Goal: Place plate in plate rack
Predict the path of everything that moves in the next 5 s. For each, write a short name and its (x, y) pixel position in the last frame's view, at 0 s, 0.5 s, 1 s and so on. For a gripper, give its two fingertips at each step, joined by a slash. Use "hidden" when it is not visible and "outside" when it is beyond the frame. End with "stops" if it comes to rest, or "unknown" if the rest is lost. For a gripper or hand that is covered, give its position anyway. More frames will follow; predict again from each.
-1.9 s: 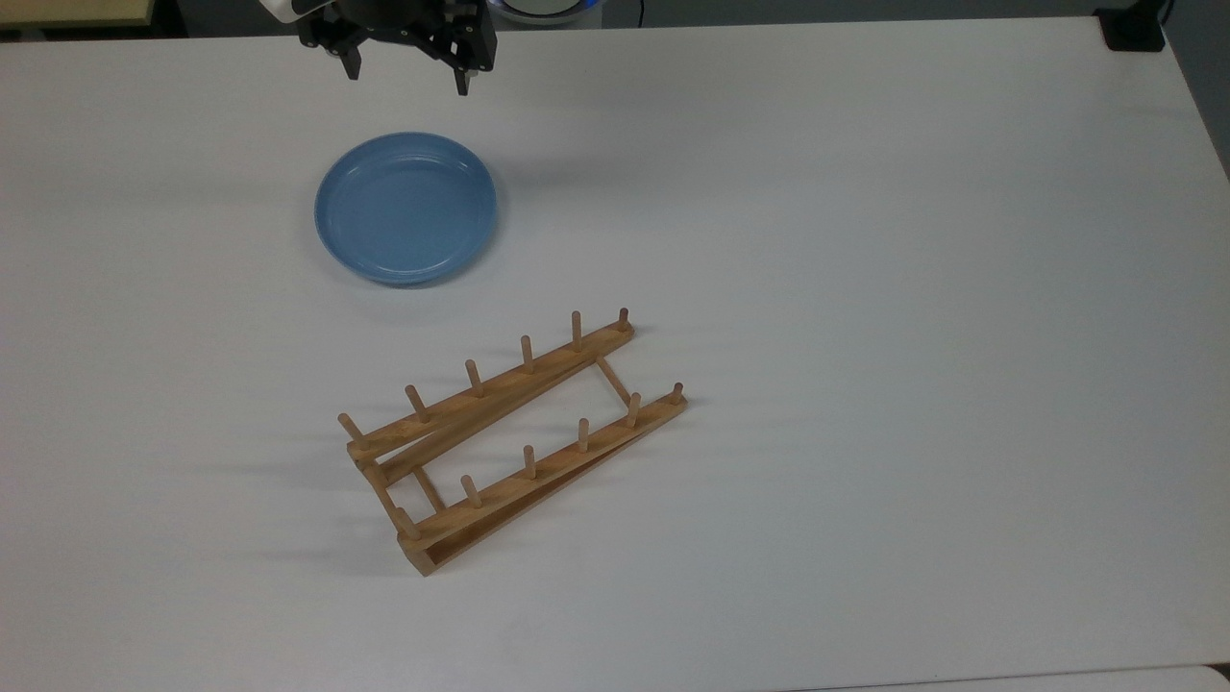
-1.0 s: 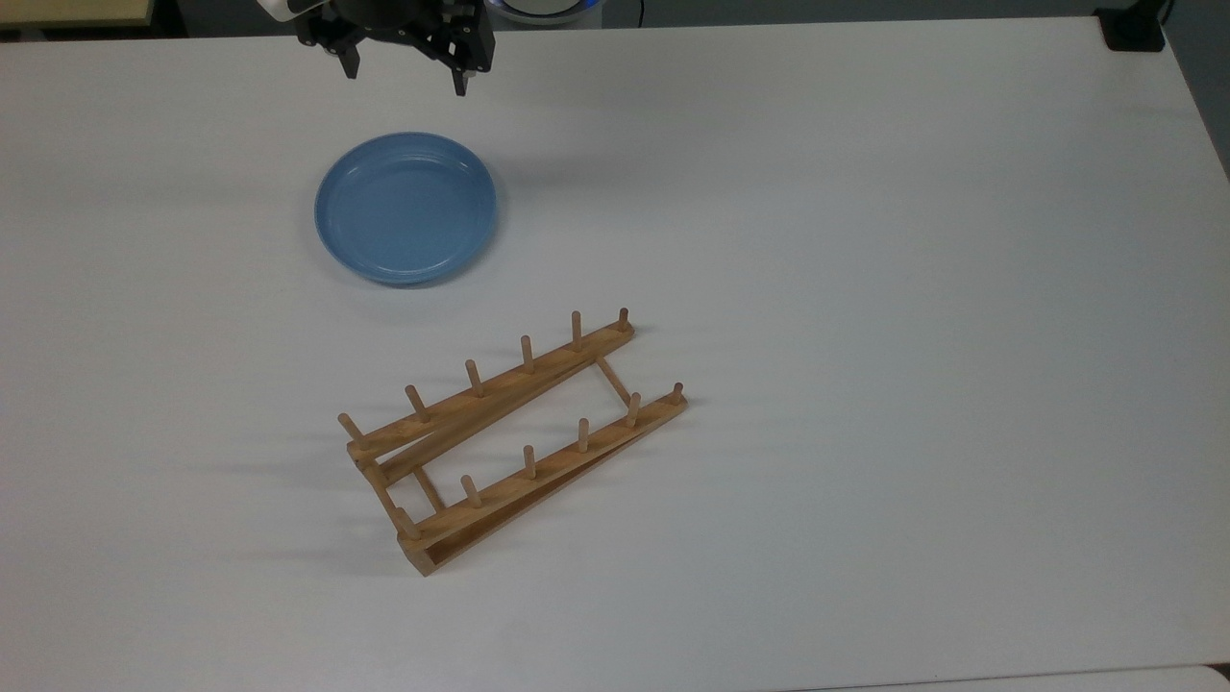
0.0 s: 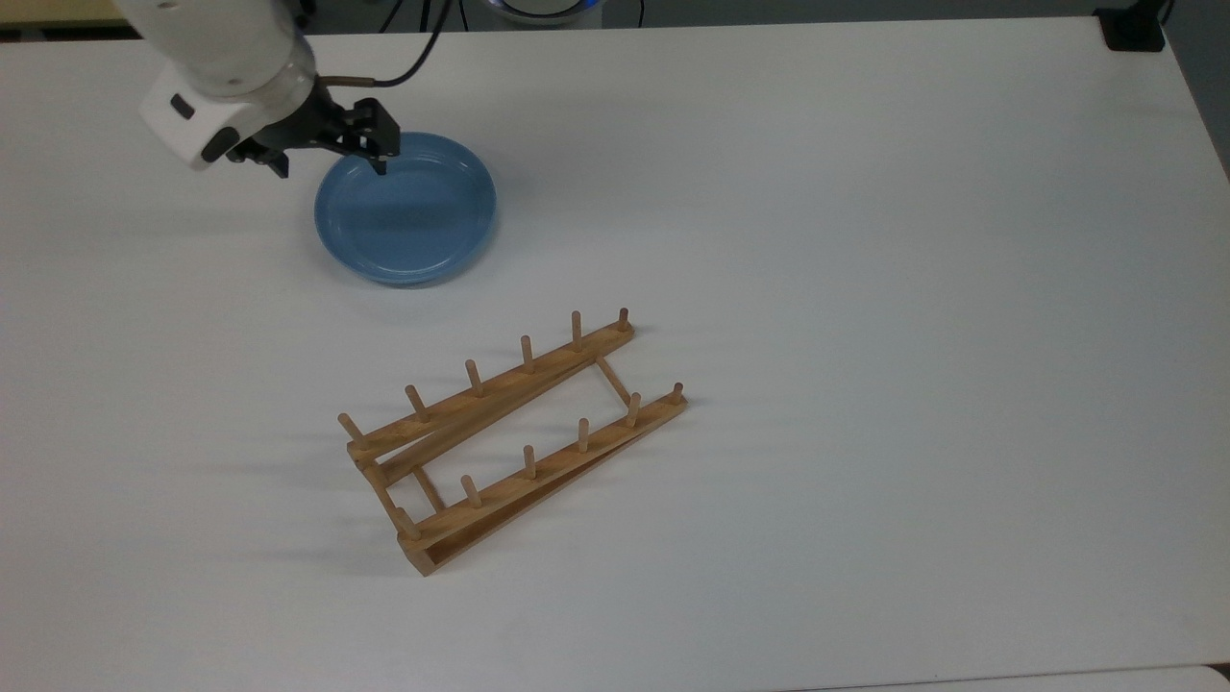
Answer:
blue plate: (406, 210) (406, 210) (406, 210) (406, 210) (409, 208) (428, 230) (433, 239) (385, 186) (360, 177) (468, 229) (582, 267)
gripper: (290, 168)/(379, 166) (293, 199)/(369, 188) (294, 217)/(363, 208) (302, 237)/(359, 228) (317, 249)/(361, 241) (349, 250)/(354, 249) (348, 250)/(352, 249) (299, 201)/(303, 199) (213, 134)/(219, 134) (380, 174)/(386, 175) (518, 207)/(523, 209)

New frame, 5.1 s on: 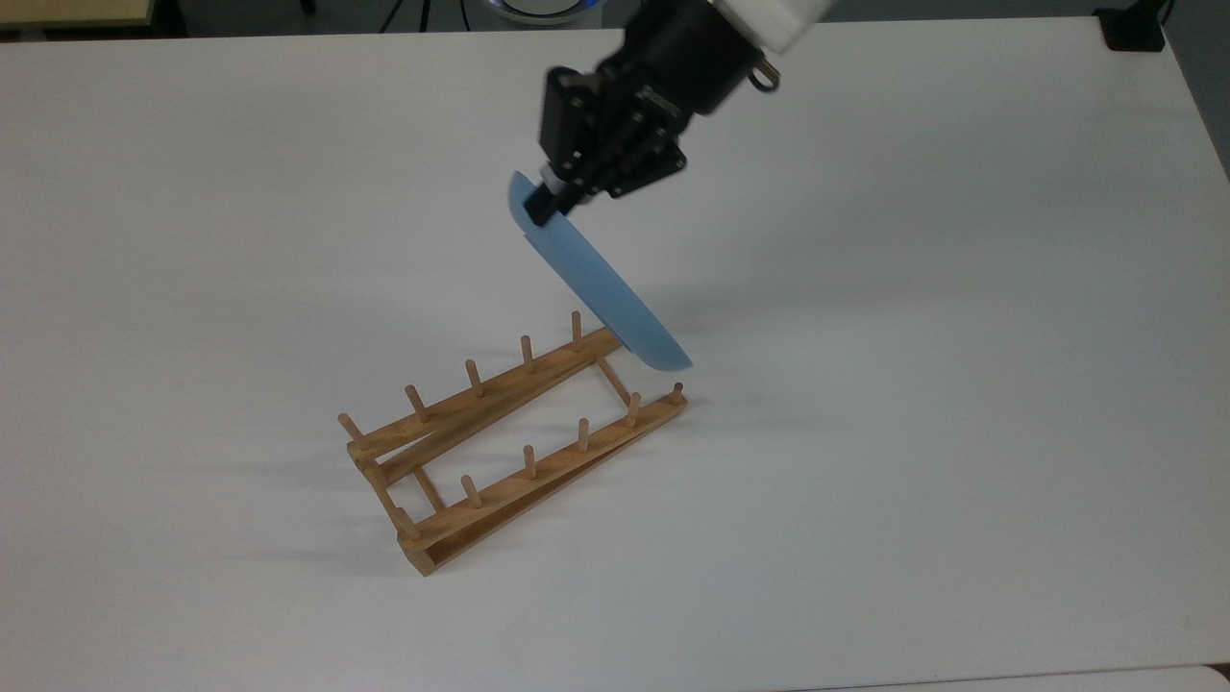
blue plate: (598, 271) (623, 305) (638, 326) (642, 334) (642, 342) (639, 343) (632, 339) (632, 338) (661, 326) (686, 325) (636, 344)
gripper: (532, 215)/(536, 217) (582, 258)/(585, 260) (608, 283)/(610, 285) (619, 295)/(621, 296) (621, 302)/(623, 304) (611, 302)/(613, 304) (588, 307)/(607, 319) (591, 292)/(646, 322) (635, 271)/(709, 301) (630, 268)/(712, 297) (562, 278)/(647, 309)

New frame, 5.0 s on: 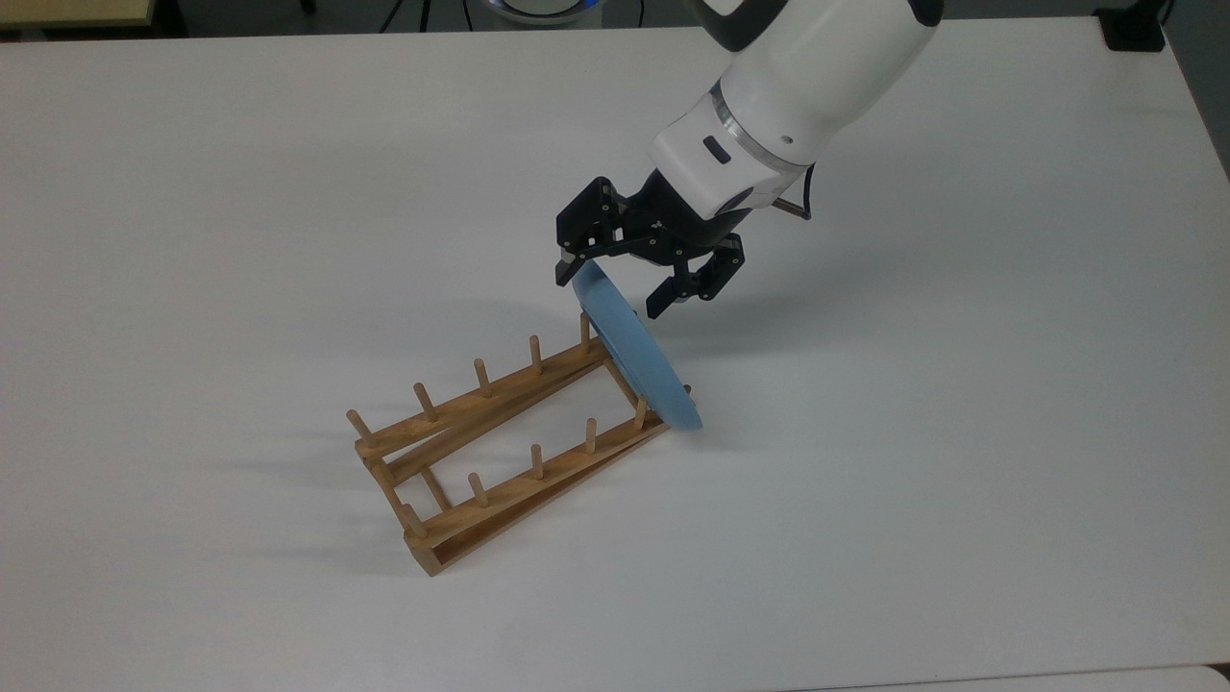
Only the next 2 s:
gripper: (562, 278)/(647, 309) (530, 278)/(621, 313) (607, 237)/(704, 264) (559, 164)/(660, 177) (423, 64)/(525, 74)

